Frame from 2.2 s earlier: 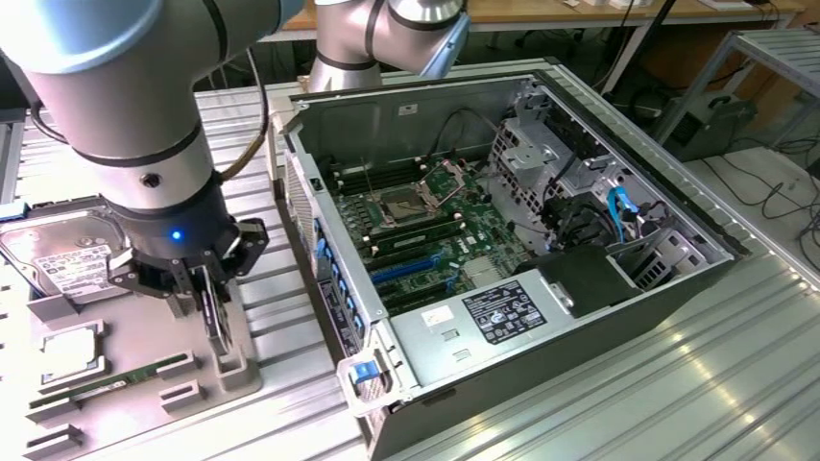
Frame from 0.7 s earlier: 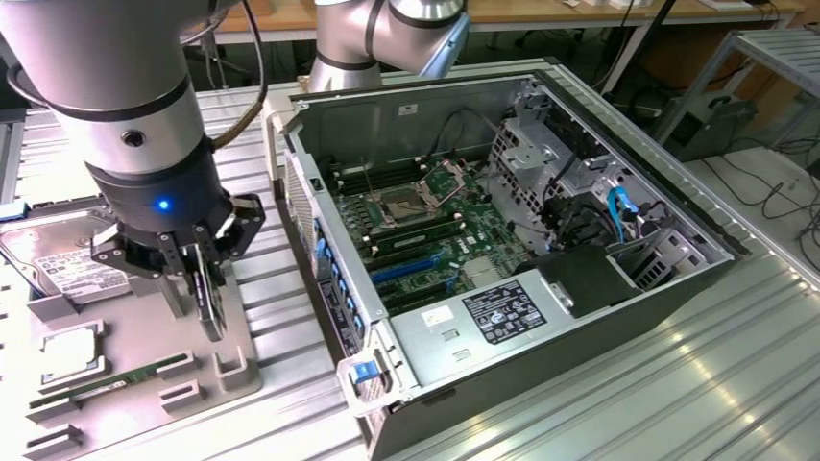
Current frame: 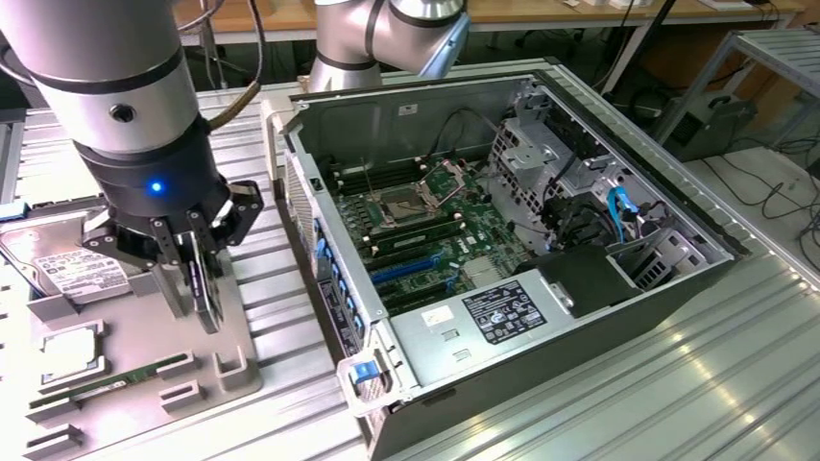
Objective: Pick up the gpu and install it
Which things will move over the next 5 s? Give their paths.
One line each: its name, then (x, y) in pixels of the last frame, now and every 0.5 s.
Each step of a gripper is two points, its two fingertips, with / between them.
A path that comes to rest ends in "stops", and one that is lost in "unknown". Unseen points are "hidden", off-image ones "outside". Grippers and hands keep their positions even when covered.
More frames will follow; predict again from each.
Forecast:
graphics card: (204, 287) (202, 280) (199, 271) (196, 262) (193, 256) (192, 250) (189, 244) (187, 238) (184, 232) (179, 218) (174, 204)
gripper: (214, 271)/(194, 277) (211, 263)/(191, 269) (209, 256)/(188, 261) (207, 249)/(185, 255) (204, 243)/(183, 248) (202, 235)/(179, 241) (200, 230)/(177, 235) (198, 229)/(175, 235) (194, 221)/(171, 227) (191, 210)/(166, 215) (185, 195)/(160, 200)

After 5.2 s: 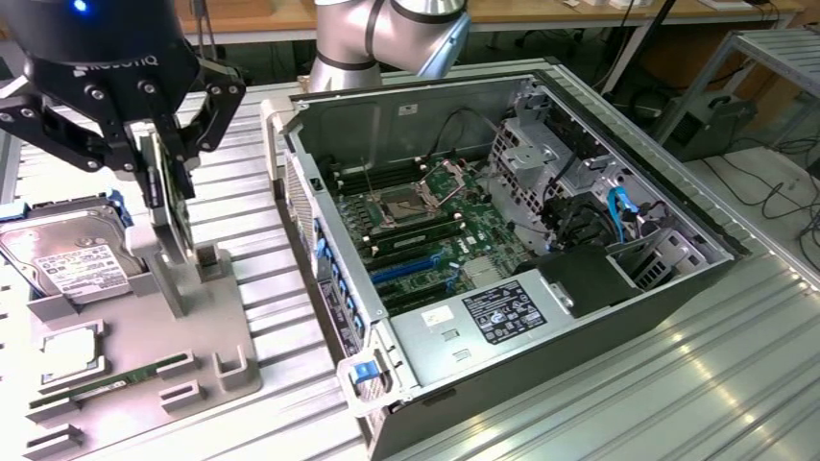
graphics card: (172, 199) (170, 195) (172, 194) (177, 193) (195, 190) (217, 185) (237, 180) (261, 175) (287, 171) (306, 168) (321, 165)
gripper: (184, 191)/(158, 196) (183, 189)/(156, 194) (183, 188)/(156, 193) (189, 186)/(163, 191) (211, 182)/(185, 187) (227, 179)/(202, 184) (247, 175)/(224, 180) (271, 171)/(247, 176) (293, 166)/(271, 171) (306, 164)/(285, 168) (323, 161)/(302, 165)

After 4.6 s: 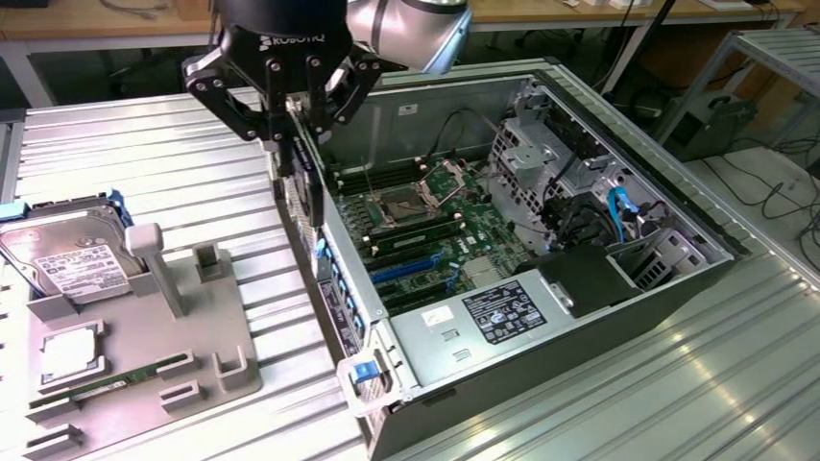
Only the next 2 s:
graphics card: (306, 168) (325, 165) (344, 161) (364, 158) (384, 154)
gripper: (310, 163)/(288, 168) (326, 160)/(305, 165) (345, 157)/(325, 161) (365, 153)/(346, 157) (381, 150)/(362, 154)

